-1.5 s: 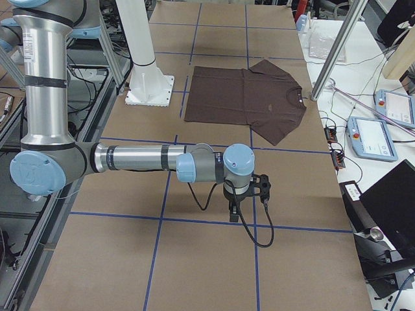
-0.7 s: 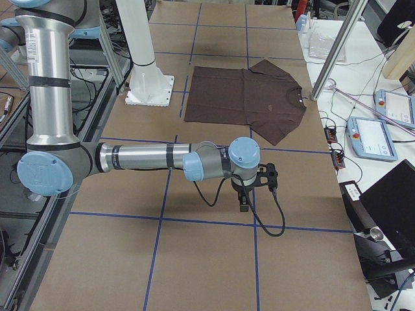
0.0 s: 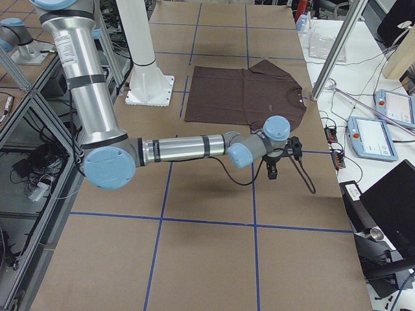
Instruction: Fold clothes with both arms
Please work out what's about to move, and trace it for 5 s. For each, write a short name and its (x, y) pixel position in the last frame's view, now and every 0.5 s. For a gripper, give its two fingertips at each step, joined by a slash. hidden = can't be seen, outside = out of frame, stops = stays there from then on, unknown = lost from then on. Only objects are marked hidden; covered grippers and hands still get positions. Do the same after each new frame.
robot's left gripper: outside outside outside outside outside outside outside outside outside outside (263, 9)/(261, 14)
robot's right gripper: (275, 143)/(279, 160) (281, 125)/(285, 140) (276, 130)/(280, 143) (273, 135)/(276, 148) (273, 137)/(276, 148) (274, 142)/(275, 143) (278, 129)/(278, 130) (282, 108)/(282, 108) (278, 100)/(279, 100) (275, 94)/(279, 102) (274, 91)/(274, 104)

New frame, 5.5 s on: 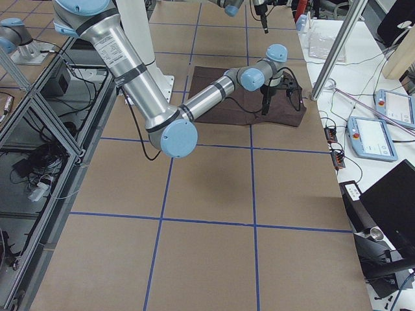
robot's left gripper: (267, 34)/(268, 40) (268, 50)/(270, 56) (265, 55)/(267, 62) (265, 56)/(267, 63) (265, 58)/(267, 63) (266, 59)/(267, 62) (266, 60)/(267, 61) (267, 60)/(267, 60) (271, 63)/(271, 63) (267, 81)/(267, 81) (267, 85)/(267, 85)
robot's right gripper: (260, 104)/(259, 117) (248, 107)/(248, 121) (246, 105)/(246, 119) stops

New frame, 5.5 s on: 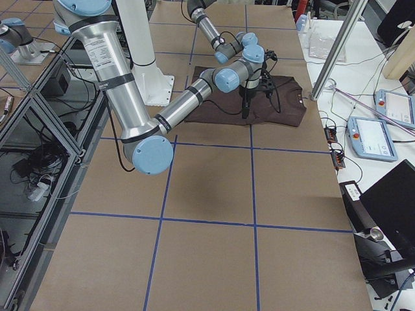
robot's left gripper: (267, 85)/(268, 86) (260, 81)/(264, 87) (247, 66)/(248, 72) (241, 55)/(242, 61) (241, 53)/(241, 59) (241, 52)/(241, 58) (240, 52)/(240, 57) (241, 52)/(241, 57) (241, 52)/(241, 57) (235, 55)/(237, 60) (210, 67)/(215, 72)
robot's right gripper: (245, 104)/(244, 118) (240, 104)/(240, 118) (220, 101)/(217, 114) (199, 106)/(195, 118) (192, 112)/(187, 123) (188, 112)/(184, 123) (188, 114)/(184, 124) (187, 118)/(185, 121) (187, 116)/(186, 116) (190, 109)/(190, 109) (193, 103)/(193, 103)

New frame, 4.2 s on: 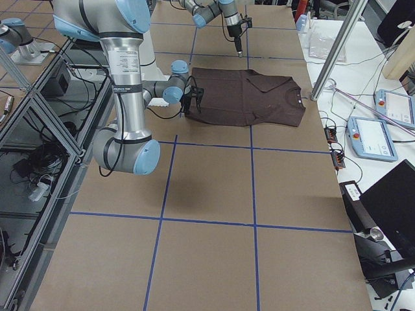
robot's left gripper: (241, 53)/(241, 58) (225, 60)/(228, 65) (203, 67)/(208, 73) (191, 64)/(196, 71) (187, 67)/(192, 74) (189, 65)/(194, 72) (190, 65)/(195, 72) (192, 65)/(197, 72) (192, 66)/(197, 72) (194, 69)/(195, 71) (194, 69)/(195, 70)
robot's right gripper: (188, 113)/(188, 114) (192, 105)/(191, 105) (194, 102)/(193, 102) (194, 100)/(194, 101) stops

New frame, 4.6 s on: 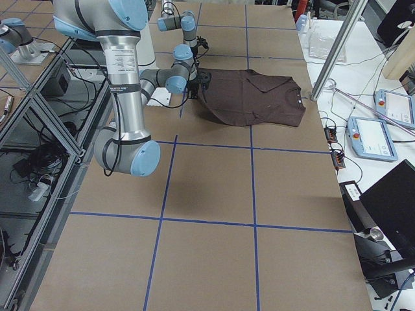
dark brown T-shirt: (246, 97) (239, 96) (232, 94) (228, 93) (233, 95) (238, 96) (242, 96) (246, 97) (248, 97) stops
robot's left gripper: (194, 69)/(195, 71) (194, 68)/(194, 69) (189, 58)/(189, 59) (177, 54)/(177, 54) (186, 54)/(186, 54) (209, 48)/(209, 48) (230, 51)/(230, 51) (247, 56)/(247, 56) (258, 62)/(258, 62) (264, 64)/(264, 64) (265, 65)/(265, 65)
robot's right gripper: (196, 99)/(196, 99) (196, 99)/(196, 99) (185, 96)/(185, 96) (167, 94)/(167, 95) (186, 89)/(186, 90) (213, 88)/(213, 88) (240, 96)/(240, 97) (258, 106)/(258, 107) (267, 109)/(267, 109) (272, 111)/(272, 112) (274, 112)/(274, 113)

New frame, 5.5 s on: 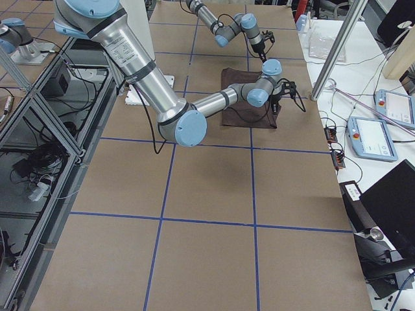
dark brown T-shirt: (250, 98) (250, 98) (250, 98) (250, 98) (250, 98) (247, 100) (237, 104) (225, 107) (212, 111) (207, 113) (207, 113)
robot's left gripper: (265, 64)/(266, 66) (265, 57)/(267, 63) (263, 53)/(264, 58) (260, 51)/(261, 56) (259, 51)/(261, 55) (259, 51)/(261, 55) (259, 51)/(260, 55) (253, 53)/(254, 56) (232, 66)/(236, 68) (211, 74)/(217, 78) (207, 76)/(212, 81)
robot's right gripper: (274, 109)/(275, 115) (272, 104)/(273, 117) (249, 107)/(249, 121) (232, 112)/(231, 126) (228, 115)/(227, 125) (224, 119)/(224, 120) (196, 117)/(196, 117) (166, 113)/(166, 116) (180, 101)/(179, 115) (197, 99)/(196, 114) (199, 100)/(198, 115)

